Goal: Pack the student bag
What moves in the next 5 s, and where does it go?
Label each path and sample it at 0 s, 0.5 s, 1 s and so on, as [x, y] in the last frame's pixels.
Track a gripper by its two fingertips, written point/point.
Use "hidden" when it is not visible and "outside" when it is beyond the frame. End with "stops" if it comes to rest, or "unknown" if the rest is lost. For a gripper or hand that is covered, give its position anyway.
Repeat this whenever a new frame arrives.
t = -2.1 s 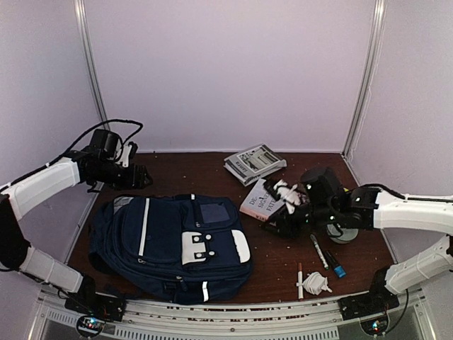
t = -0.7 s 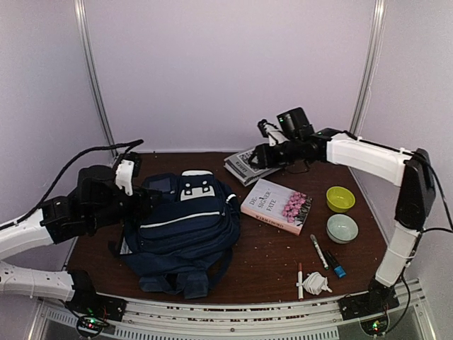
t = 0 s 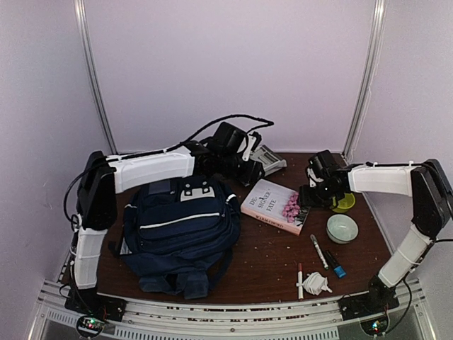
navy blue backpack: [181, 232] [175, 237] [168, 243] [160, 246] stops
pink flower-cover book: [276, 206] [269, 210] [262, 215] [262, 217] [263, 214] [272, 225] [273, 227] [270, 224] [269, 220] [263, 212] [259, 200]
left gripper: [264, 174]/[255, 184] [255, 189]/[247, 197] [247, 205]/[240, 209] [245, 211]/[237, 215] [246, 212]/[238, 216] [264, 225]/[254, 228] [257, 215]/[248, 218] [252, 216]/[244, 220] [248, 213]/[240, 216] [243, 206]/[235, 211] [243, 206]/[235, 211]
right gripper: [297, 200]/[300, 206] [289, 207]/[293, 213] [282, 214]/[286, 220] [282, 220]/[287, 227] [279, 211]/[284, 218] [298, 235]/[302, 242] [294, 241]/[299, 247] [285, 234]/[292, 242] [281, 225]/[289, 233] [277, 212]/[287, 221] [274, 191]/[284, 201]

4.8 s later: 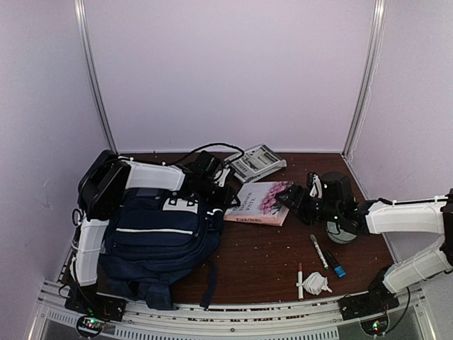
navy blue backpack: [161, 244] [161, 244] [161, 244] [161, 244] [161, 244] [161, 244] [168, 231] [179, 211] [185, 200] [187, 195] [189, 190]
pink flower-cover book: [258, 203] [263, 194] [269, 187] [273, 184] [278, 181] [276, 186] [279, 180] [269, 178] [248, 178] [229, 173] [213, 171]
left gripper: [241, 203]/[233, 207] [247, 214]/[241, 218] [242, 224]/[235, 229] [217, 233]/[206, 239] [192, 243]/[178, 250] [174, 252]/[163, 258] [177, 218]/[170, 222] [188, 169]/[184, 176] [193, 144]/[190, 153] [193, 135]/[191, 143] [192, 127]/[190, 136]
right gripper: [275, 196]/[285, 207] [272, 180]/[281, 190] [273, 172]/[281, 180] [280, 174]/[287, 180] [287, 176]/[294, 181] [286, 180]/[293, 185] [291, 175]/[298, 181] [285, 176]/[293, 183] [262, 179]/[270, 187] [236, 175]/[244, 184] [211, 173]/[219, 182]

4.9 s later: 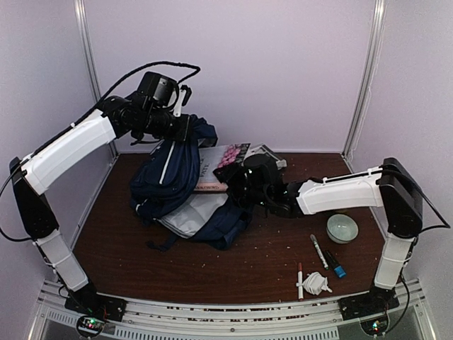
navy blue backpack: [189, 190] [188, 194] [189, 197] [193, 201] [190, 199] [178, 201] [166, 209] [167, 211] stops
pink flower-cover book: [212, 169] [216, 183] [214, 189] [203, 195] [191, 199] [178, 201] [166, 204] hidden hidden hidden hidden
grey ianra magazine: [255, 164] [255, 164] [255, 164] [255, 164] [255, 164] [255, 164] [255, 164] [252, 164] [246, 164] [242, 164] [242, 166]
left gripper: [193, 126]/[191, 135] [190, 132]/[188, 141] [192, 135]/[190, 144] [195, 138]/[192, 146] [169, 138]/[167, 146] [160, 141]/[157, 149] [191, 142]/[184, 149] [233, 141]/[229, 146] [239, 170]/[236, 175] [232, 172]/[228, 177] [228, 167]/[223, 172]
right gripper: [213, 172]/[222, 181] [219, 188]/[224, 198] [221, 203]/[227, 211] [200, 205]/[207, 212] [216, 173]/[226, 183] [251, 145]/[263, 156] [274, 139]/[285, 148] [277, 148]/[287, 156] [273, 157]/[279, 167] [271, 161]/[276, 171] [269, 167]/[277, 176]

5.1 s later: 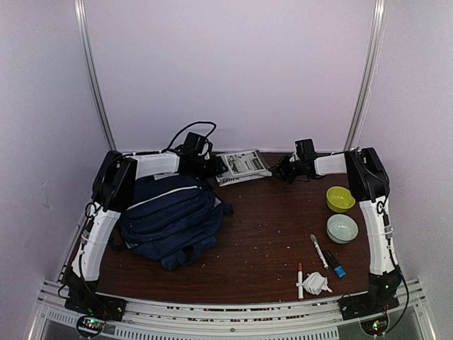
navy blue backpack: [168, 212] [162, 218] [160, 220] [160, 220] [156, 225] stops
grey ianra magazine: [242, 166] [244, 173] [244, 176] [246, 180] [251, 188] [248, 190] [246, 191] [253, 202] [260, 226] [258, 230] [257, 218]
left gripper: [229, 168]/[223, 173] [227, 175]/[221, 179] [224, 171]/[219, 175] [228, 176]/[222, 180] [232, 189]/[226, 193] [231, 187]/[225, 192] [229, 184]/[223, 188] [232, 183]/[227, 188] [237, 207]/[231, 211] [236, 207]/[230, 212] [232, 196]/[227, 200]
right gripper: [268, 169]/[277, 177] [274, 191]/[284, 200] [265, 178]/[279, 186] [264, 183]/[275, 190] [273, 200]/[287, 207] [268, 191]/[282, 200] [264, 185]/[277, 194] [271, 203]/[285, 211] [282, 228]/[294, 236] [280, 229]/[292, 235] [283, 215]/[292, 222]

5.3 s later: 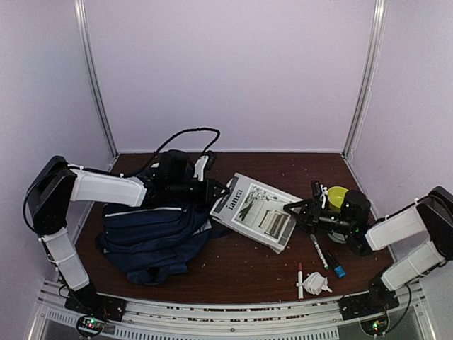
navy blue backpack: [156, 225] [156, 225] [156, 225] [156, 225] [157, 223] [174, 216] [191, 209] [204, 202] [196, 195] [197, 195] [190, 192]
pink flower-cover book: hidden hidden hidden hidden hidden hidden hidden [202, 205] hidden [198, 195] hidden
grey ianra magazine: [257, 212] [275, 196] [284, 193] [282, 195] [282, 194] [264, 191] [244, 188] [225, 184] [215, 182] [220, 183] [212, 184]
left gripper: [230, 190]/[225, 194] [243, 179]/[238, 184] [194, 198]/[185, 204] [168, 232]/[158, 237] [166, 214]/[156, 219] [185, 190]/[177, 196] [205, 166]/[197, 172] [220, 144]/[213, 152] [209, 138]/[203, 146] [209, 136]/[203, 145] [225, 147]/[215, 156]
right gripper: [284, 207]/[292, 215] [290, 188]/[298, 194] [299, 184]/[306, 191] [295, 186]/[303, 191] [297, 184]/[304, 189] [278, 181]/[286, 186] [258, 178]/[266, 184] [238, 174]/[246, 181] [227, 171]/[235, 179] [233, 173]/[241, 181] [227, 175]/[235, 184]

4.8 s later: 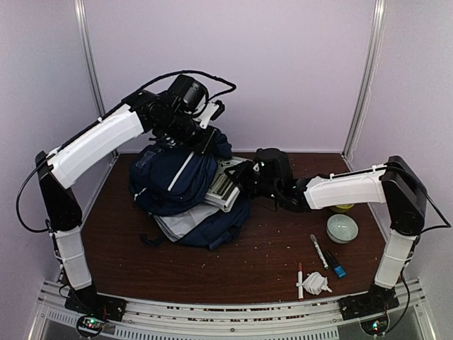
navy blue backpack: [190, 191] [190, 194] [190, 192] [190, 192] [194, 189] [190, 187] [195, 190] [211, 192] [212, 190] [213, 191] [214, 199]
pink flower-cover book: hidden hidden hidden hidden [188, 194] [184, 194] [198, 199] [200, 200] [200, 200] hidden hidden
grey ianra magazine: [212, 182] [211, 186] [211, 186] [211, 185] [214, 182] [215, 181] [223, 191] [210, 191] [218, 191] [220, 192] [218, 204]
left gripper: [214, 143]/[207, 151] [232, 168]/[218, 178] [188, 231]/[175, 238] [189, 218]/[174, 227] [184, 205]/[170, 213] [185, 197]/[173, 203] [192, 182]/[182, 190] [203, 185]/[194, 194] [201, 182]/[193, 190] [205, 183]/[196, 191] [230, 185]/[218, 196]
right gripper: [224, 170]/[233, 179] [230, 182]/[237, 190] [231, 181]/[238, 189] [229, 179]/[236, 187] [226, 171]/[234, 180] [229, 171]/[237, 180] [237, 184]/[246, 191] [222, 177]/[232, 185] [229, 174]/[246, 188] [270, 191]/[275, 200] [273, 214]/[278, 219]

